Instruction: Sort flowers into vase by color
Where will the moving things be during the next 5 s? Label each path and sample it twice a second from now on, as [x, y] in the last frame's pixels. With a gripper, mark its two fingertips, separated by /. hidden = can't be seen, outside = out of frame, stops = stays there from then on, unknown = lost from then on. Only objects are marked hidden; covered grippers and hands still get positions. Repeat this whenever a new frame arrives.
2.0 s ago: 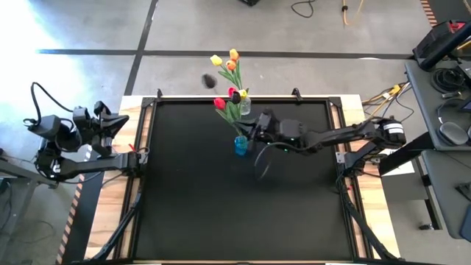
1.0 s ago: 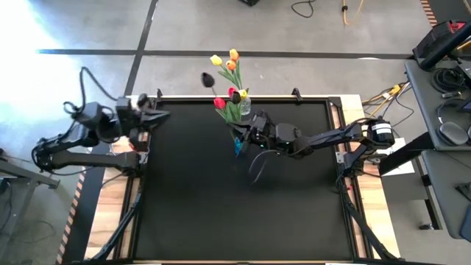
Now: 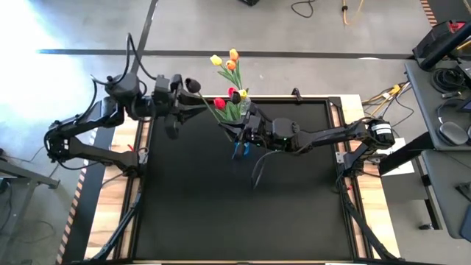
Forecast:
black tulip with bare stem: [210, 110] [210, 111] [210, 113] [210, 113] [210, 116] [210, 120] [206, 129] [212, 133] [216, 133] stops
robot's left gripper: [207, 101]/[206, 107] [206, 100]/[206, 100] [211, 101]/[211, 103] [208, 98]/[208, 100] [209, 100]/[209, 100] [209, 105]/[209, 105] [204, 115]/[204, 115] [210, 118]/[210, 118] [215, 119]/[215, 119] [215, 119]/[215, 119] [221, 124]/[221, 124]
robot's right gripper: [219, 122]/[219, 122] [219, 123]/[219, 123] [219, 124]/[219, 124] [219, 124]/[219, 124] [219, 128]/[220, 125] [223, 125]/[226, 117] [220, 128]/[221, 121] [219, 128]/[220, 122] [214, 130]/[216, 124] [212, 129]/[213, 123] [212, 126]/[214, 120]

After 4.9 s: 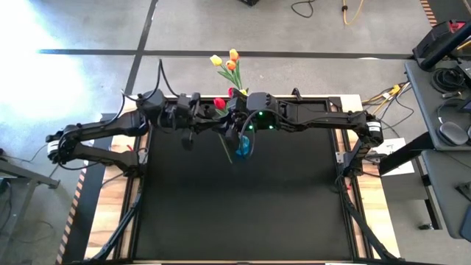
black tulip with bare stem: [219, 134] [219, 134] [220, 133] [228, 124] [243, 103] [240, 113] [240, 117] [240, 122] [240, 126] [237, 127] [233, 126]
robot's left gripper: [220, 123]/[220, 123] [220, 124]/[220, 124] [220, 124]/[220, 124] [220, 121]/[219, 124] [213, 118]/[212, 123] [209, 116]/[208, 121] stops
robot's right gripper: [212, 126]/[214, 120] [214, 124]/[215, 121] [214, 125]/[214, 125] [222, 113]/[222, 113] [240, 93]/[240, 93] [238, 99]/[238, 99] [237, 105]/[237, 105] [238, 111]/[238, 111] [239, 116]/[239, 116] [237, 121]/[238, 118] [243, 124]/[246, 118]

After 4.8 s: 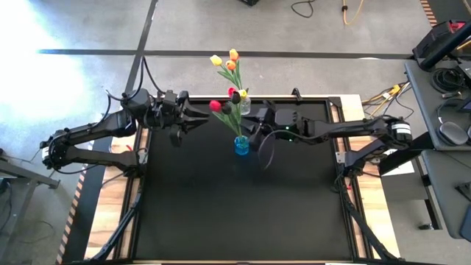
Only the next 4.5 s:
robot's left gripper: [209, 116]/[208, 120] [210, 123]/[210, 123] [207, 128]/[207, 128] [197, 130]/[197, 130] [190, 136]/[190, 136] [184, 133]/[184, 133] [183, 133]/[183, 133] [187, 136]/[187, 136] stops
robot's right gripper: [238, 124]/[242, 118] [254, 126]/[254, 126] [266, 130]/[266, 130] [284, 133]/[284, 133] [293, 137]/[293, 137] [301, 138]/[301, 138] stops

